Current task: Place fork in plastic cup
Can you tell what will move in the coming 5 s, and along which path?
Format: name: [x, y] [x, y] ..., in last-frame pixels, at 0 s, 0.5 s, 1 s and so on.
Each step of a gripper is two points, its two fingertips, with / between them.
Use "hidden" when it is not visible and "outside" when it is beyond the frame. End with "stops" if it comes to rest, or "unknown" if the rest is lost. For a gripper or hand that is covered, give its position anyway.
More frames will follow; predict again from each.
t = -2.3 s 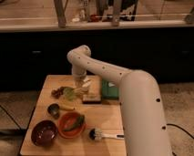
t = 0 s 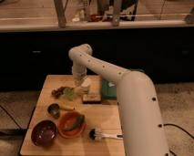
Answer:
clear plastic fork: [72, 90] [70, 89] [69, 90] [67, 91] [65, 91] [65, 92] [66, 93] stops
robot's right gripper: [77, 87]/[75, 85] [73, 86]/[73, 85] [71, 86]/[70, 85] [69, 87]/[68, 86] [69, 89]/[66, 86] [74, 92]/[63, 82] [75, 92]/[62, 81] stops

